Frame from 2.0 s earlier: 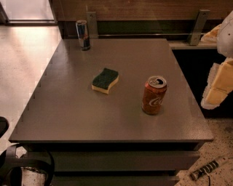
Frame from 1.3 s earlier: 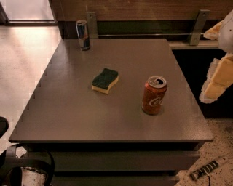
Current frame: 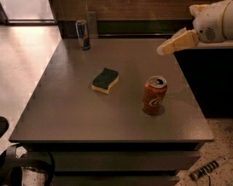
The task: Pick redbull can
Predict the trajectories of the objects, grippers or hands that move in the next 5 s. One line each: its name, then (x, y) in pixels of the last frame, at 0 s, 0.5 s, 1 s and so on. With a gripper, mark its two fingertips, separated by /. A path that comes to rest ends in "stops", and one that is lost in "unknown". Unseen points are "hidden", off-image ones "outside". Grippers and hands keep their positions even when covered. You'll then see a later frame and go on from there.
robot gripper: (159, 51)/(190, 8) (144, 38)/(178, 0) (140, 37)/(174, 0) (128, 36)/(162, 5) (111, 39)/(144, 13) (101, 41)/(133, 17) (95, 43)/(125, 21) (94, 41)/(123, 21) (92, 40)/(120, 21) (92, 38)/(118, 20) (92, 36)/(118, 19)

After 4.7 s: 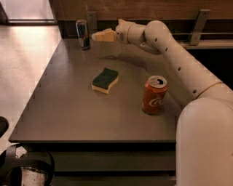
robot gripper: (92, 37)/(119, 20) (92, 36)/(117, 19) (88, 38)/(112, 21) (84, 41)/(107, 22) (82, 41)/(106, 22) (79, 42)/(103, 23) (76, 43)/(100, 25) (76, 42)/(99, 24) (74, 41)/(97, 22) (75, 37)/(89, 25) (77, 35)/(83, 27)

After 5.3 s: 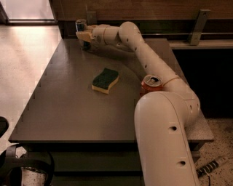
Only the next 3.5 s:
blue and silver Red Bull can: (83, 35) (82, 35) (83, 34) (86, 30) (89, 25) (92, 23) (95, 20) (98, 19)
robot gripper: (77, 34)/(83, 28) (76, 34)/(82, 28) (78, 33)/(83, 27) (80, 29)/(86, 23) (83, 25)/(88, 19) (85, 23)/(91, 16) (88, 20)/(94, 13) (90, 19)/(97, 12)

